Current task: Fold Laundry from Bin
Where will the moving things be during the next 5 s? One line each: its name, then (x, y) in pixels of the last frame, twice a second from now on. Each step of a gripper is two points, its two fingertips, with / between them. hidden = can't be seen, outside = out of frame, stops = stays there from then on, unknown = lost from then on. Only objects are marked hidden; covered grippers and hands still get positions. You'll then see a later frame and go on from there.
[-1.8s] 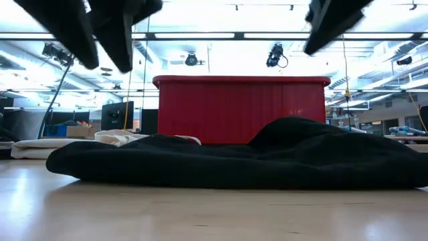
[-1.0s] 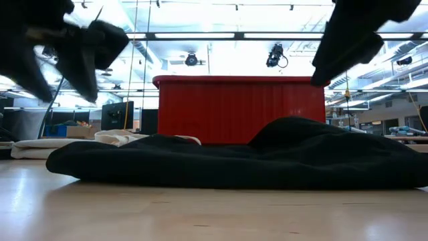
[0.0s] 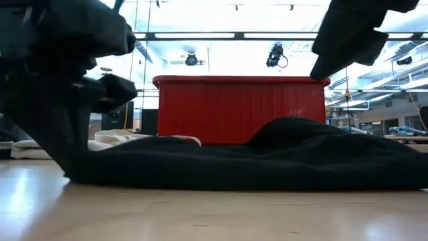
black sweatshirt: (250, 160) (241, 159) (237, 157) (239, 156) (242, 119) (235, 105) (228, 125) (247, 142) (274, 142) (303, 141) (313, 139)
robot's left gripper: (74, 165)/(71, 166) (51, 114)/(50, 113) (64, 122)/(63, 121) (78, 124)/(77, 123) (69, 49)/(68, 46) outside (86, 51)/(85, 49) (122, 113)/(122, 113) (167, 105)/(167, 105) (198, 96)/(198, 96) (223, 85)/(223, 85)
robot's right gripper: (320, 55)/(318, 79) (414, 109)/(372, 117) outside/(390, 159) outside/(411, 185) outside outside (373, 45)/(371, 48) (338, 115)/(337, 115) (352, 100)/(351, 101) (386, 117)/(386, 118) outside

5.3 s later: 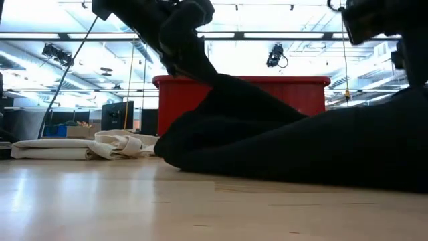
black sweatshirt: (313, 139) (314, 138) (314, 139) (316, 141) (321, 140) (324, 140) (326, 141) (326, 141) (326, 141) (327, 140) (331, 140)
robot's left gripper: (222, 87)/(223, 87) (230, 77)/(230, 77) (238, 86)/(238, 86) (237, 97)/(237, 97) (244, 92)/(245, 92) (246, 98)/(247, 98) (252, 93)/(253, 93) (253, 91)/(254, 91) (253, 92)/(253, 91) (256, 86)/(256, 86) (249, 96)/(254, 92)
robot's right gripper: (419, 78)/(421, 95) (311, 111)/(319, 115) (270, 154)/(276, 156) (252, 143)/(254, 149) (270, 125)/(274, 130) (289, 89)/(291, 98) (261, 87)/(266, 95) (255, 90)/(257, 98) (255, 86)/(260, 102) (259, 95)/(261, 102) (263, 98)/(264, 100)

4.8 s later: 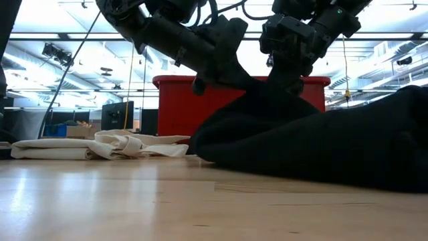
black sweatshirt: (329, 140) (334, 141) (341, 142) (342, 142) (352, 143) stops
robot's left gripper: (255, 87)/(256, 87) (243, 92)/(255, 80) (239, 92)/(242, 74) (268, 126)/(278, 117) (275, 162)/(287, 157) (273, 163)/(285, 158) (291, 105)/(302, 91) (274, 118)/(285, 109) (259, 154)/(271, 151) (267, 135)/(278, 129) (285, 96)/(294, 84)
robot's right gripper: (262, 97)/(262, 98) (271, 104)/(272, 105) (283, 111)/(284, 112) (282, 112)/(283, 113) (302, 124)/(303, 125) (309, 126)/(311, 128) (348, 116)/(348, 121) (324, 78)/(322, 95) (418, 111)/(405, 130) outside (394, 79)/(394, 88)

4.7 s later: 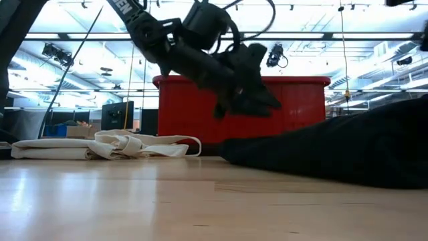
robot's left gripper: (271, 114)/(281, 106) (289, 99)/(298, 84) (234, 81)/(243, 75) (221, 77)/(231, 68) (242, 57)/(252, 44) (241, 21)/(247, 8) (213, 30)/(219, 24) (196, 47)/(200, 44) (195, 50)/(199, 47) (197, 54)/(201, 51) (194, 37)/(199, 35)
robot's right gripper: outside (375, 101)/(375, 111) (282, 113)/(285, 120) (309, 155)/(313, 153) (275, 71)/(279, 77) outside (257, 25)/(262, 28) (253, 71)/(259, 74) (256, 98)/(267, 103) (263, 121)/(268, 123) (258, 75)/(259, 75)

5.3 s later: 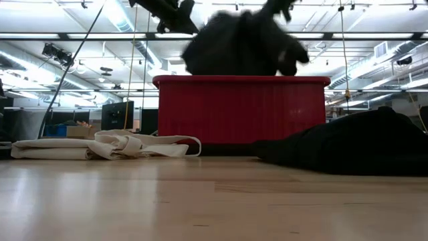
dark grey shorts: (241, 54) (234, 33) (235, 25) (228, 42) (200, 79) (191, 88) (191, 88) (193, 87) (193, 86) (180, 93) (165, 102)
robot's left gripper: (194, 33)/(198, 31) outside outside outside outside (168, 22)/(174, 20) (172, 24)/(182, 22) (185, 20)/(194, 15) (188, 22)/(201, 16) (158, 16)/(158, 16) (130, 21)/(129, 19)
robot's right gripper: (255, 18)/(255, 18) outside outside outside (227, 4)/(227, 5) (220, 11)/(220, 12) (222, 11)/(222, 12) (222, 10)/(222, 11) (220, 9)/(220, 10) outside (207, 7)/(209, 17)

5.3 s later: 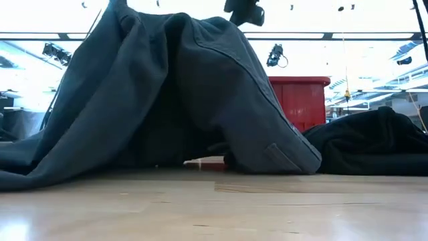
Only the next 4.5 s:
dark grey shorts: (155, 107) (155, 107) (155, 107) (150, 114) (139, 114) (113, 36) (88, 17) (38, 8) (44, 13) (65, 23)
robot's left gripper: (127, 16)/(125, 5) outside (259, 19)/outside (236, 80)/(209, 99) (212, 98)/(208, 102) outside outside outside outside outside
robot's right gripper: (229, 12)/(232, 29) (257, 9)/(262, 18) (288, 6)/(293, 11) (307, 40)/(313, 46) (301, 23)/(307, 35) outside outside outside outside outside

